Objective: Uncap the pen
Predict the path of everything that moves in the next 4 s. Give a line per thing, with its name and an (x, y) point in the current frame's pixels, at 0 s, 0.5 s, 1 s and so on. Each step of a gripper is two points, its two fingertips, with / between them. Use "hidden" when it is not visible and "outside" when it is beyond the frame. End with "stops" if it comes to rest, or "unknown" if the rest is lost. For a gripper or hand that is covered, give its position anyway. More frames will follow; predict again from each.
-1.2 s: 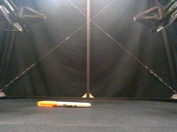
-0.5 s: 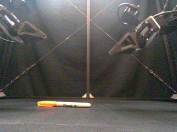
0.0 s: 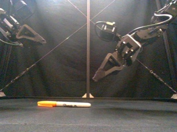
orange pen cap: (47, 104) (47, 104) (45, 104) (44, 99) (53, 69) (52, 61) (52, 52) (52, 52) (50, 50)
white marker pen body: (68, 104) (68, 104) (67, 105) (66, 100) (70, 71) (69, 64) (68, 56) (68, 55) (76, 54)
robot's left gripper: (42, 39)/(39, 35) (44, 43)/(37, 34) (44, 45)/(36, 36) (45, 46)/(38, 37) (52, 46)/(46, 37) (53, 49)/(49, 40) (52, 51)/(50, 41) (52, 50)/(51, 45) (49, 49)/(48, 44)
robot's right gripper: (95, 69)/(94, 72) (85, 90)/(85, 93) (79, 97)/(80, 98) (80, 97)/(81, 97) (80, 64)/(81, 66) (79, 59)/(79, 61) (78, 51)/(79, 53) (78, 52)/(79, 54) (88, 49)/(88, 51)

